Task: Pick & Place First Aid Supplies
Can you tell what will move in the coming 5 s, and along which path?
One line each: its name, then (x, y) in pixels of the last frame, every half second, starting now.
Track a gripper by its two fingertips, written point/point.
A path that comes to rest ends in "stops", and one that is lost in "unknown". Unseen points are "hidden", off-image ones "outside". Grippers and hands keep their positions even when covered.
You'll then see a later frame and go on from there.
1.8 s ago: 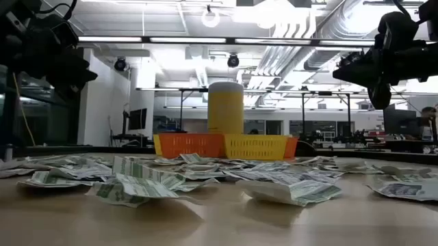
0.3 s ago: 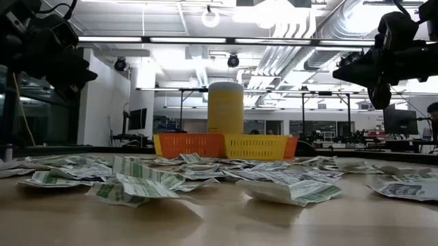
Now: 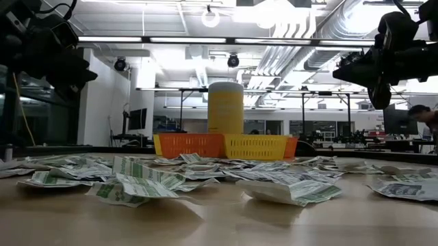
white bandage packet: (320, 161) (320, 161) (320, 161) (320, 161) (320, 161) (320, 161) (320, 159) (317, 152) (314, 146) (294, 128) (276, 116)
robot's right gripper: (333, 75)/(333, 75) (333, 76)/(333, 77) (329, 83)/(329, 83) (315, 108)/(315, 109) (329, 134)/(325, 136) (330, 154)/(323, 155) (330, 160)/(324, 161) (328, 161)/(328, 161) (323, 142)/(323, 142) (297, 114)/(297, 114) (287, 109)/(287, 109)

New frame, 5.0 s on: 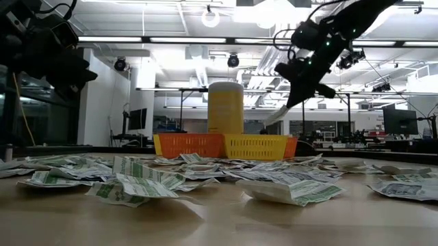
white bandage packet: (276, 116) (269, 135) hidden hidden hidden hidden hidden hidden hidden hidden hidden
long beige bandage packet: (307, 161) (307, 161) (307, 161) (307, 161) (307, 161) (305, 158) (302, 154) (299, 144) (291, 119) (273, 128) hidden
robot's right gripper: (287, 109)/(287, 109) (280, 128)/(280, 128) (275, 123)/(281, 126) (318, 130)/(310, 128) (328, 155)/(318, 150) (323, 159)/(313, 153) (319, 157)/(319, 157) (317, 137)/(317, 137) (306, 113)/(306, 113) (285, 122)/(285, 122) (278, 131)/(277, 130)

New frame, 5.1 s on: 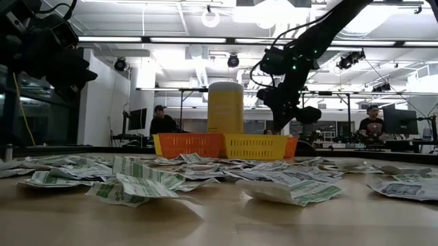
robot's right gripper: (278, 131)/(276, 130) (284, 124)/(284, 121) (296, 120)/(300, 123) (306, 134)/(308, 135) (298, 140)/(301, 137) (295, 150)/(298, 146) (297, 158)/(301, 154) (298, 166)/(303, 162) (305, 172)/(310, 169) (307, 173)/(307, 173) (304, 157)/(304, 157)

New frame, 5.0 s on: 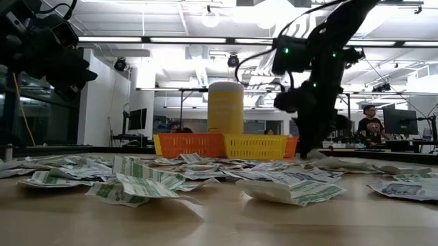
white bandage packet: (313, 156) (301, 129) (277, 111) (268, 119) (268, 138) hidden hidden hidden hidden hidden hidden
small grey printed packet: (328, 163) (328, 163) (328, 163) (328, 163) (328, 163) (328, 163) (328, 163) (328, 163) (328, 163) (328, 159) (323, 151)
robot's right gripper: (304, 157)/(304, 157) (291, 127)/(291, 127) (273, 110)/(273, 110) (261, 120)/(261, 120) (262, 136)/(261, 135) (289, 125)/(289, 125) (324, 139)/(318, 140) (338, 158)/(329, 156) (342, 172)/(334, 170) (339, 171)/(339, 171) (331, 153)/(331, 153)

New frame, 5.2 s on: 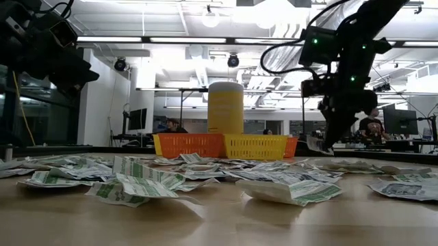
small grey printed packet: (320, 145) (302, 128) (276, 95) (248, 58) (228, 46) (224, 39) (222, 38) (220, 40) (209, 49) (183, 90) (174, 119)
robot's left gripper: (97, 78)/(89, 68) (110, 75)/(107, 67) (116, 50)/(113, 40) (130, 34)/(128, 24) (173, 35)/(176, 29) (207, 39)/(213, 35) (215, 37)/(221, 33) (218, 40)/(218, 40) (204, 49)/(204, 49) (179, 95)/(179, 95) (172, 119)/(172, 119)
robot's right gripper: (327, 147)/(327, 147) (312, 131)/(312, 131) (284, 99)/(284, 99) (254, 60)/(254, 60) (233, 55)/(233, 55) (229, 47)/(229, 47) (226, 47)/(226, 47) (225, 47)/(225, 47) (228, 43)/(233, 47) (240, 58)/(250, 63) (243, 61)/(254, 65)

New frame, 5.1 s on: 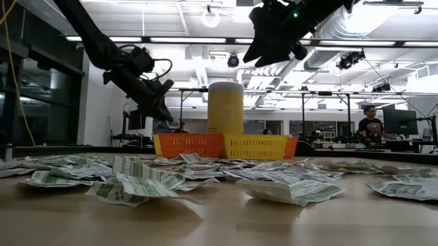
robot's left gripper: (173, 121)/(173, 121) (172, 125)/(173, 124) (173, 119)/(176, 117) (172, 94)/(174, 91) (157, 89)/(159, 85) (139, 76)/(140, 72) (114, 62)/(113, 56) (110, 81)/(109, 75) (109, 86)/(108, 80) (102, 99)/(101, 94) (100, 101)/(99, 95)
robot's right gripper: (244, 62)/(255, 67) (245, 65)/(256, 69) (250, 69)/(260, 73) (285, 94)/(294, 98) (325, 108)/(333, 111) (342, 142)/(352, 147) (343, 145)/(350, 150) (345, 149)/(352, 152) (342, 166)/(353, 168) (352, 174)/(357, 174) (343, 157)/(344, 157)

